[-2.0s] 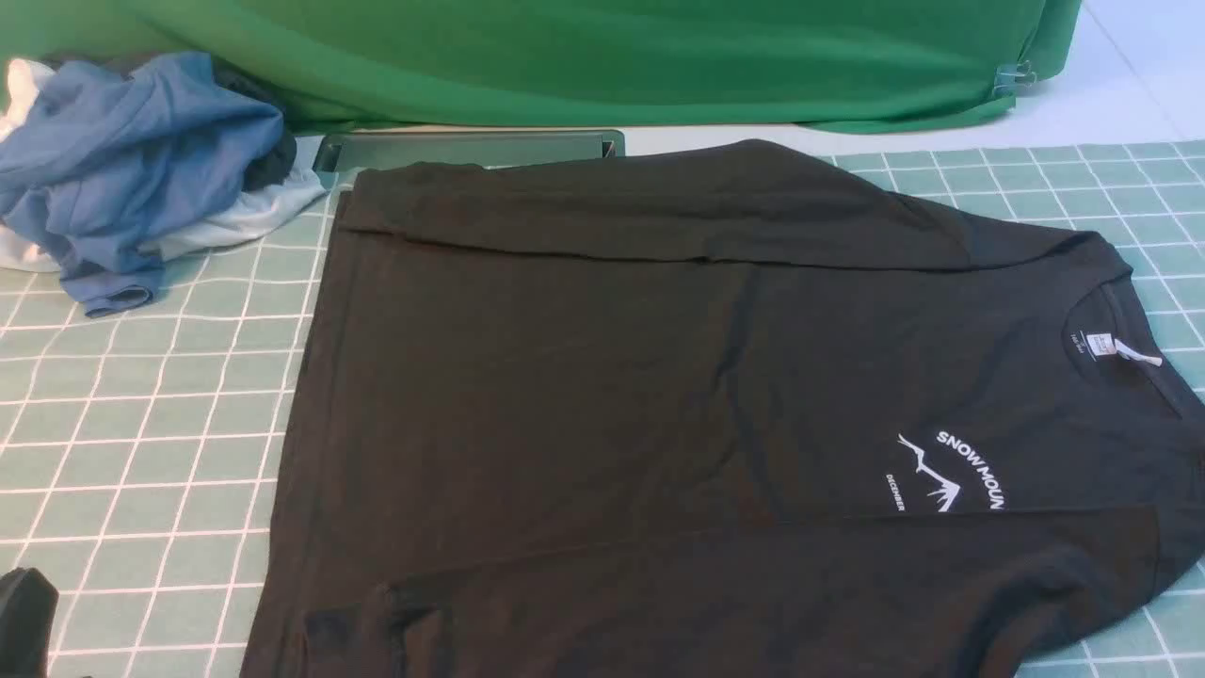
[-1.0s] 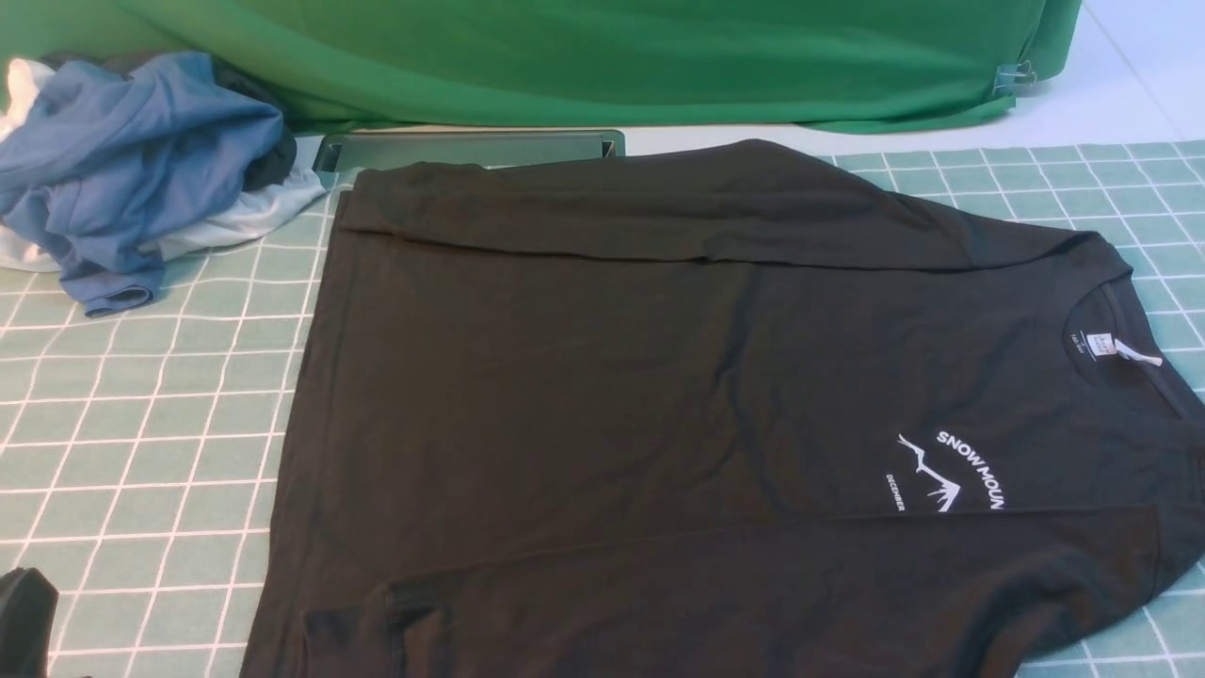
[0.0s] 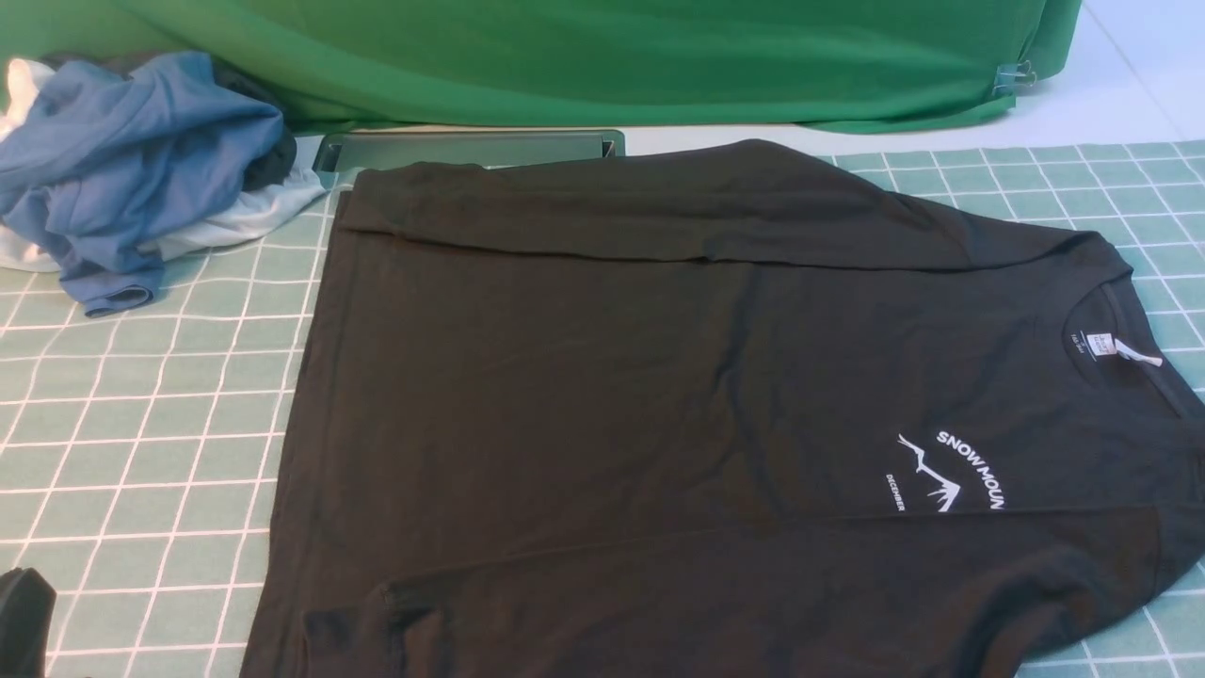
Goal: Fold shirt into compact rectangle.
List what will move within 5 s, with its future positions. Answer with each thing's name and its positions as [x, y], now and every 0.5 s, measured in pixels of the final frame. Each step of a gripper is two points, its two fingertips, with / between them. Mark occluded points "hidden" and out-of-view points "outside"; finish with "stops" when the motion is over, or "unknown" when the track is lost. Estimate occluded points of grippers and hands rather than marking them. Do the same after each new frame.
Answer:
robot's left gripper: [19, 593]/[23, 593] [81, 559]/[80, 557] [71, 545]/[70, 543] outside [180, 481]/[182, 478] [317, 665]/[330, 660] [292, 619]/[367, 597] [300, 630]/[375, 608] [348, 635]/[369, 628] [360, 481]/[364, 479] [333, 300]/[338, 298]
robot's right gripper: outside outside outside outside outside [1188, 438]/[1198, 436] [1177, 441]/[1194, 437] [1174, 441]/[1196, 437] [1170, 442]/[1196, 437] [1157, 446]/[1186, 442] [1153, 446]/[1188, 441]

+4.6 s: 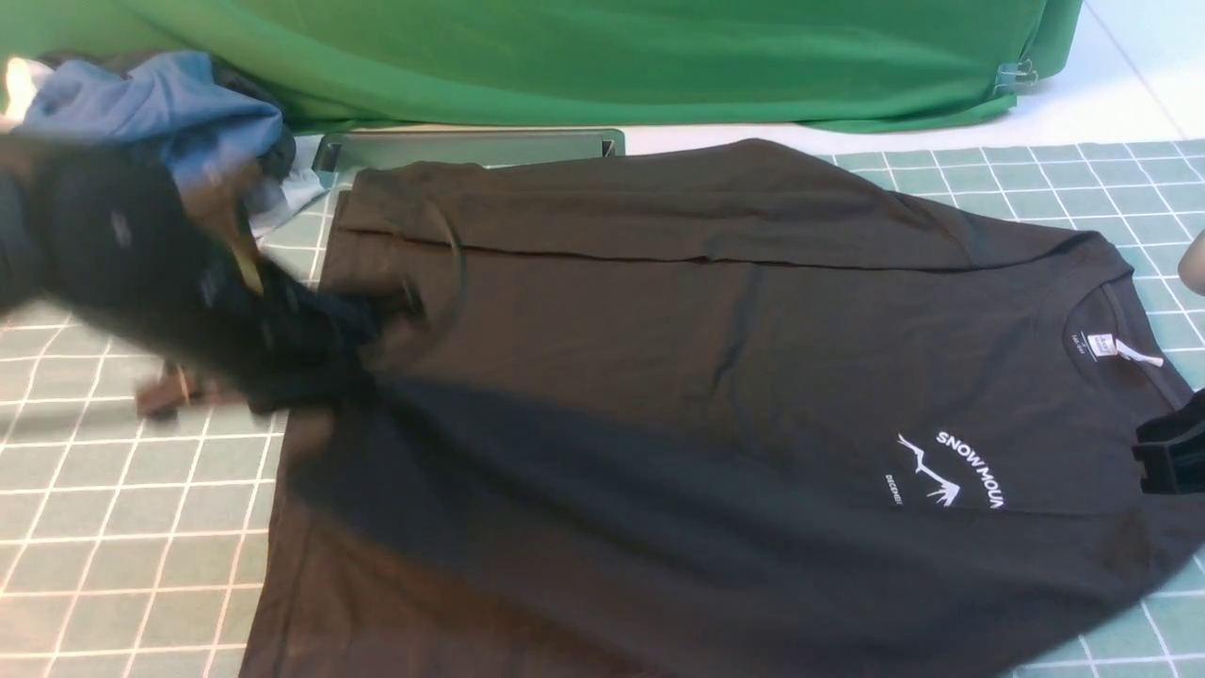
black long-sleeve shirt: [712, 426] [695, 414] [685, 407] [685, 407] [685, 407] [685, 407] [685, 408] [684, 412] stops
robot's left gripper: [352, 406]/[357, 404] [342, 313]/[348, 310] [304, 227]/[358, 192] [369, 244]/[413, 208] [374, 230]/[404, 203] [389, 216]/[390, 215] [390, 194]/[392, 192] [351, 114]/[353, 113] [314, 341]/[317, 340] [247, 391]/[295, 379] [226, 518]/[290, 497]

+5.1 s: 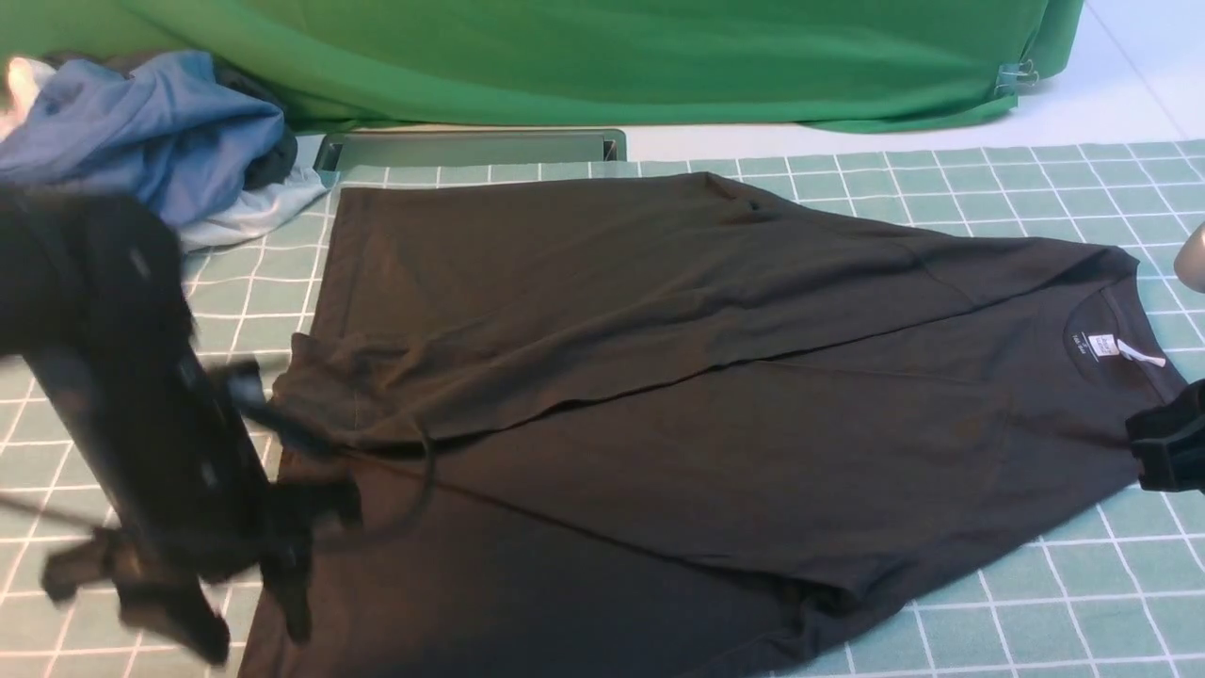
black long-sleeve shirt: [682, 418] [682, 418] [682, 418] [682, 418] [682, 418] [682, 418] [682, 418] [714, 456] [726, 447] [723, 378] [725, 347]
robot's left gripper: [226, 623]/[293, 605] outside outside outside outside outside outside outside [285, 621]/[291, 619] [339, 270]/[343, 268] [385, 213]/[388, 211]
robot's right gripper: [1145, 437]/[1188, 429] [1144, 437]/[1188, 429] [1140, 439]/[1183, 431] [942, 606]/[988, 550] [871, 638]/[909, 557] [866, 646]/[868, 559] [860, 621]/[859, 582] outside/[921, 671] [898, 646]/[904, 634] [855, 332]/[863, 326] [817, 246]/[824, 242]

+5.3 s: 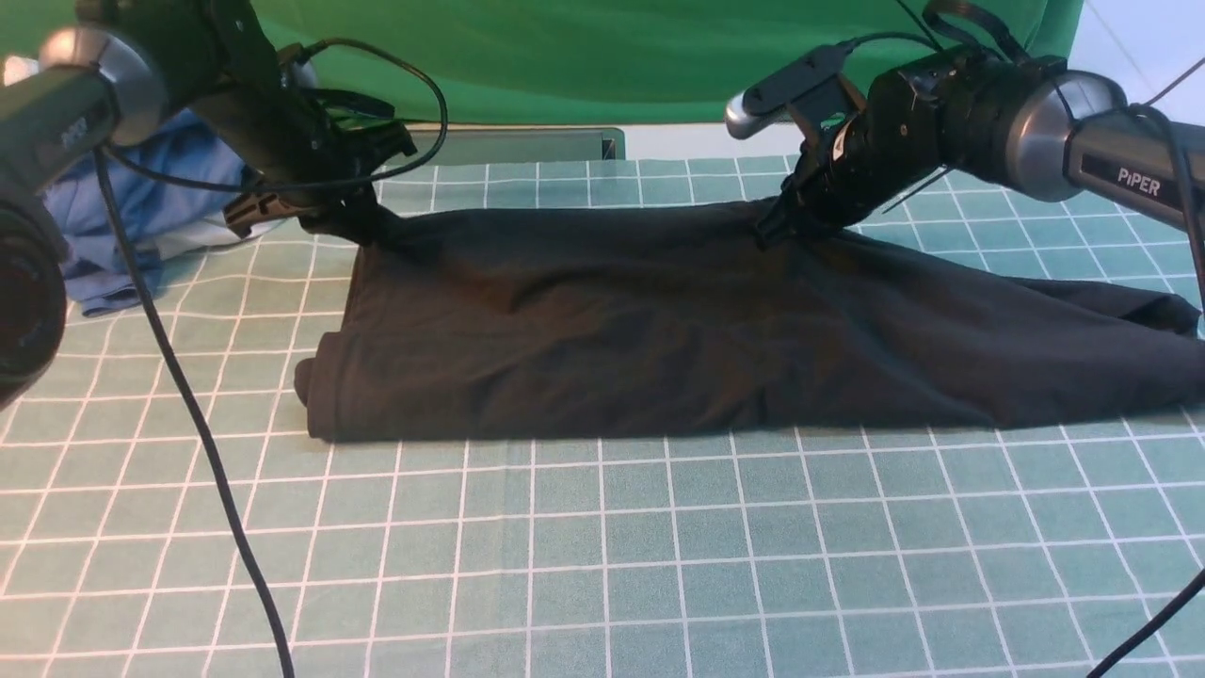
robot's left gripper: [370, 232]/[374, 230] [357, 209]/[370, 202] [252, 188]/[299, 167] [316, 179]/[317, 179] [347, 229]/[348, 228] [350, 229]/[352, 228] [350, 229]/[352, 228] [348, 228]/[350, 227] [346, 220]/[349, 219] [345, 220]/[350, 217] [338, 228]/[357, 218]
robot's right gripper: [793, 222]/[805, 216] [777, 197]/[801, 184] [1016, 21]/[1020, 19] [1198, 250]/[1203, 250] [839, 211]/[874, 196] [742, 229]/[773, 199] [751, 227]/[764, 217] [767, 188]/[770, 187] [796, 189]/[823, 179] [755, 225]/[795, 203] [765, 233]/[773, 229]

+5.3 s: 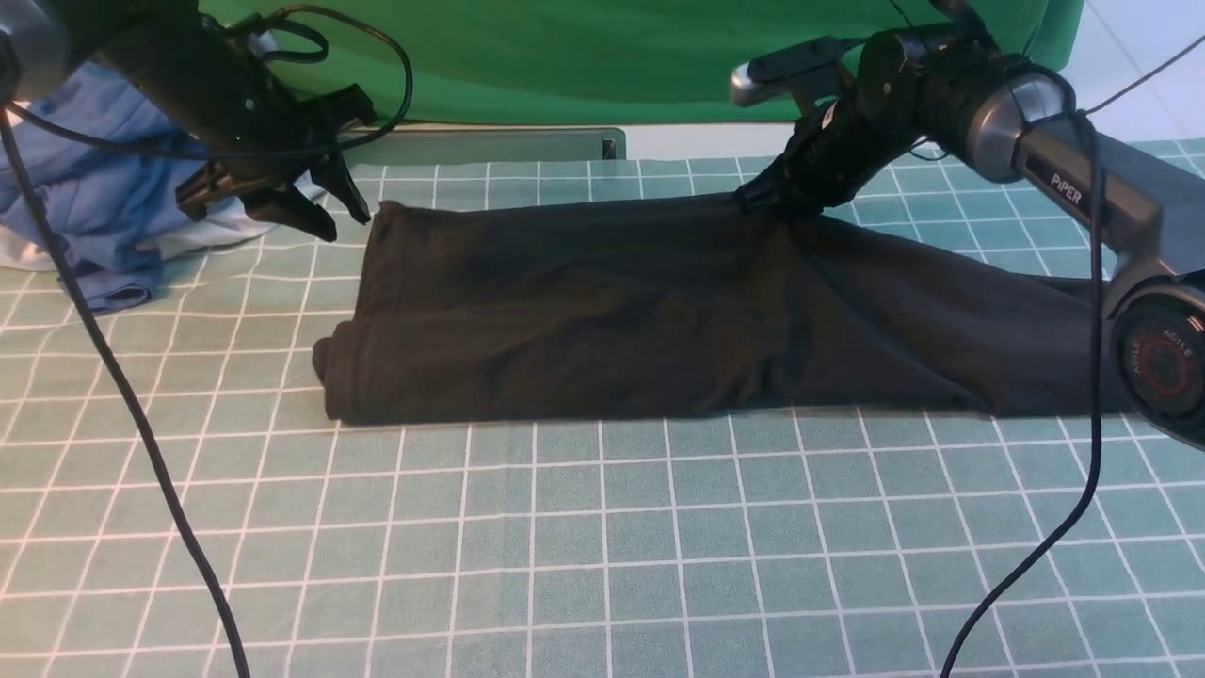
black long-sleeve shirt: [712, 316] [711, 320] [710, 323] [708, 327] [707, 330] [706, 334] [705, 337] [704, 340] [703, 344] stops
robot's left gripper: [335, 227]/[360, 214] [333, 223]/[362, 208] [363, 228]/[386, 215] [386, 441]/[389, 440] [340, 377]/[392, 353] [398, 387]/[414, 380] [337, 465]/[356, 462] [321, 471]/[340, 467] [320, 467]/[339, 463] [316, 464]/[335, 461] [304, 464]/[323, 462]
robot's right gripper: [783, 210]/[789, 208] [778, 174]/[825, 162] [847, 31]/[853, 31] [1042, 298]/[1049, 297] [1029, 330]/[1035, 329] [1042, 358]/[1048, 357] [1182, 411]/[1189, 409] [1203, 318]/outside [1190, 311]/[1198, 309] [1165, 326]/outside [1169, 336]/[1179, 335]

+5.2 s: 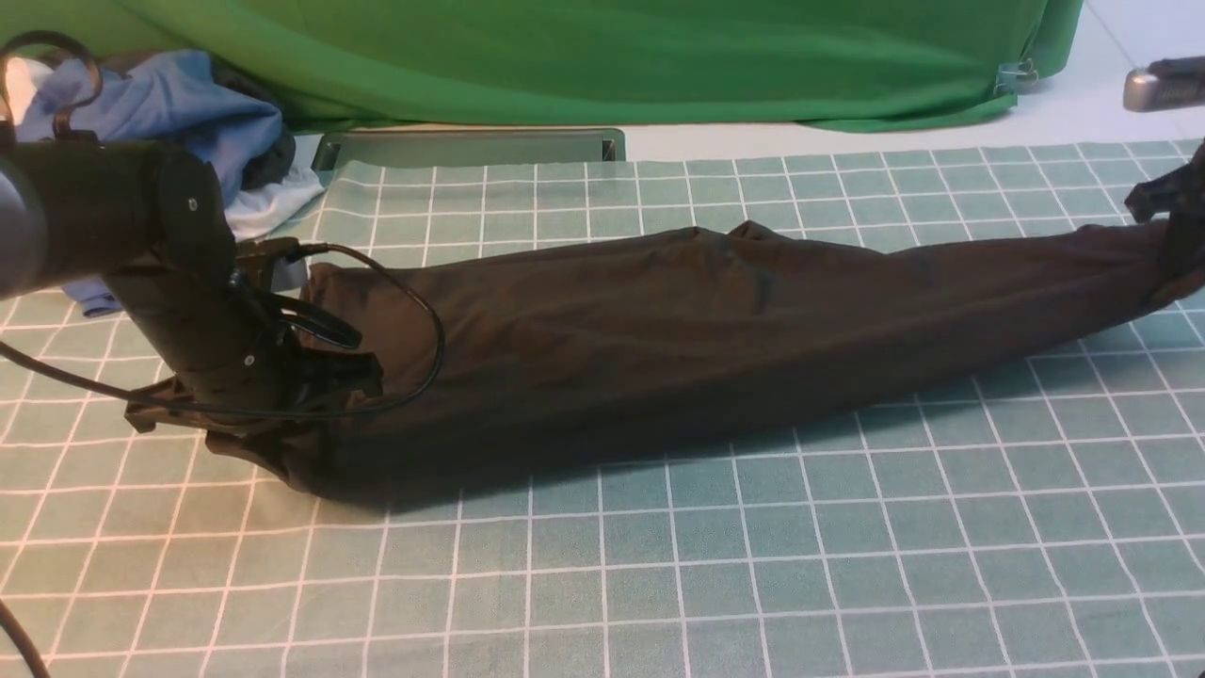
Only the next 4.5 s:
black long-sleeve shirt: [700, 352] [703, 361] [700, 365] [706, 370] [732, 375] [773, 370] [822, 361] [837, 362] [820, 375] [806, 386]
robot's left gripper: [292, 463]/[311, 461] [298, 446]/[318, 443] [258, 407]/[328, 396] [265, 370]/[335, 355] [306, 289]/[362, 273] [333, 164]/[340, 162] [328, 131]/[333, 129] [324, 111]/[330, 109] [292, 103]/[298, 101] [292, 98]/[298, 96]
robot's right gripper: [1178, 271]/[1188, 270] [1131, 293]/outside [1079, 314]/[1153, 311] [1102, 312]/[1114, 313] outside outside outside outside [942, 85]/[957, 86] [633, 269]/[647, 268]

